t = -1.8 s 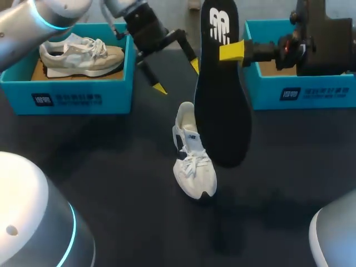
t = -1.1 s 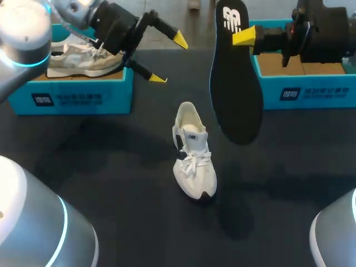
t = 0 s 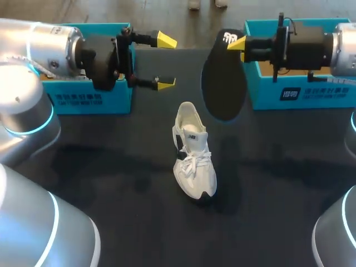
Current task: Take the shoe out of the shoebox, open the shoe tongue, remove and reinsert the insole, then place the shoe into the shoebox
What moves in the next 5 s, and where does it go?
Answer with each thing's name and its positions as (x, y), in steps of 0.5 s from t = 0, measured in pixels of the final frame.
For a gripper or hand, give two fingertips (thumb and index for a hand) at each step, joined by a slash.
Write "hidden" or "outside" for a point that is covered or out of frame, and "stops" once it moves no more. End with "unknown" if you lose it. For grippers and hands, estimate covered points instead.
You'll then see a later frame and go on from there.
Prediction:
black and blue insole: (224, 77) (211, 73) (199, 72) (194, 73) (193, 72) (190, 70) (184, 68) (180, 67) (179, 68) (178, 71) (181, 64)
robot's left gripper: (176, 47)/(175, 80) (189, 53)/(188, 85) (196, 55)/(196, 79) (196, 62)/(196, 72) (195, 67)/(195, 69) (191, 66)/(191, 68) (184, 65)/(184, 67) (181, 63)/(181, 65) (181, 64)/(181, 66) (178, 64)/(178, 66) (180, 61)/(180, 63)
robot's right gripper: (228, 48)/(228, 49) (214, 46)/(214, 47) (200, 44)/(200, 45) (197, 45)/(197, 46) (197, 46)/(197, 47) (198, 44)/(199, 63) (219, 46)/(220, 76) (232, 46)/(230, 76) stops

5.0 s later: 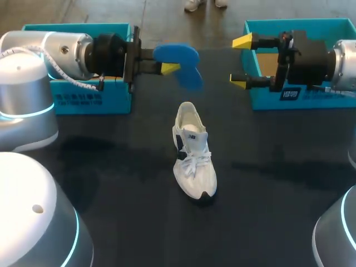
black and blue insole: (181, 64) (180, 58) (179, 59) (178, 63) (177, 70) (176, 73) stops
robot's left gripper: (180, 61)/(180, 63) (180, 57)/(179, 58) (179, 55)/(179, 56) (178, 53)/(177, 53) (179, 56)/(178, 55) stops
robot's right gripper: (232, 46)/(230, 76) (232, 46)/(230, 76) (232, 47)/(230, 76) (232, 47)/(230, 76) (232, 47)/(230, 76) (232, 47)/(230, 76) (232, 47)/(230, 76) (229, 46)/(230, 75) (215, 22)/(227, 54) (200, 11)/(224, 44) (180, 10)/(215, 35)

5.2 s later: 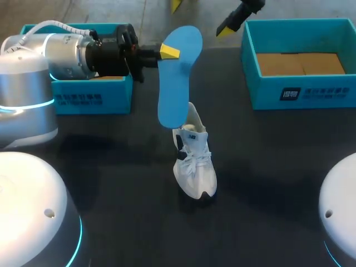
robot's right gripper: (175, 11)/(214, 33) (167, 25)/(211, 38) (157, 32)/(201, 39) (154, 35)/(196, 37) (150, 36)/(193, 38) (152, 35)/(196, 39) (166, 34)/(209, 44) (187, 36)/(226, 55) (198, 35)/(232, 54) (206, 46)/(232, 68) (214, 53)/(229, 78)

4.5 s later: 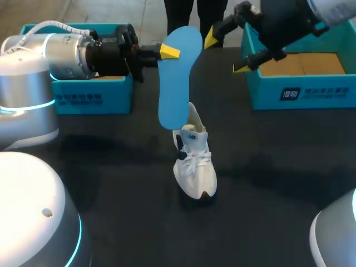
black and blue insole: (178, 76) (178, 76) (178, 76) (178, 76) (178, 76) (177, 73) (173, 59) (174, 51) (177, 43) (180, 34) (179, 31)
human hand: outside outside outside (303, 31)/(313, 41) (298, 51)/(307, 60) (277, 20)/(285, 28) outside (274, 6)/(274, 12) outside outside outside
robot's left gripper: (179, 56)/(179, 54) (179, 56)/(179, 54) (179, 56)/(179, 54) (179, 56)/(179, 54) (179, 56)/(179, 54) (179, 55)/(179, 53) (173, 48)/(173, 47) (174, 45)/(174, 45) (175, 44)/(174, 45) (178, 38)/(177, 39) (178, 34)/(178, 37)
robot's right gripper: (206, 46)/(232, 68) (214, 53)/(229, 78) (229, 53)/(230, 80) (237, 50)/(234, 77) (240, 48)/(237, 76) stops

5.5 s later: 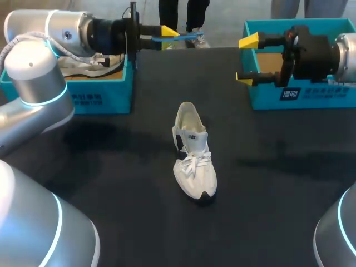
black and blue insole: (177, 37) (180, 42) (183, 44) (185, 46) (195, 47) (204, 48) (212, 48) (217, 48) stops
robot's left gripper: (179, 36)/(178, 39) (181, 45)/(181, 47) (182, 46)/(182, 48) (185, 47)/(185, 49) (193, 49)/(193, 50) (203, 49)/(203, 51) (213, 46)/(213, 48) (217, 46)/(217, 48) (216, 46)/(216, 48) (215, 47)/(215, 49) (204, 34)/(204, 57)
robot's right gripper: (239, 47)/(236, 75) (239, 47)/(236, 75) (239, 47)/(236, 75) (238, 46)/(236, 74) (227, 43)/(227, 69) (219, 46)/(220, 62) (216, 49)/(217, 61) (216, 52)/(217, 60) (217, 52)/(218, 58) (217, 54)/(217, 55) (218, 53)/(218, 54)

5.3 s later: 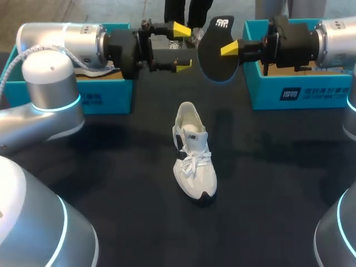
black and blue insole: (219, 51) (220, 39) (217, 31) (215, 26) (215, 26) (215, 26) (210, 23) (202, 20) (199, 26) (197, 31) (196, 36)
robot's left gripper: (190, 34)/(191, 61) (176, 43)/(174, 66) (175, 44)/(172, 66) (176, 44)/(172, 65) (176, 44)/(172, 65) (176, 44)/(172, 65) (166, 41)/(162, 62) (164, 46)/(159, 66) (162, 58)/(154, 76) (161, 64)/(152, 82) (161, 68)/(152, 87)
robot's right gripper: (221, 53)/(221, 55) (222, 47)/(222, 48) (221, 40)/(221, 40) (219, 38)/(219, 39) (219, 38)/(219, 39) (219, 38)/(219, 39) (215, 34)/(215, 34) (205, 36)/(205, 36) (202, 45)/(202, 45) (198, 51)/(198, 51) (199, 53)/(199, 53)

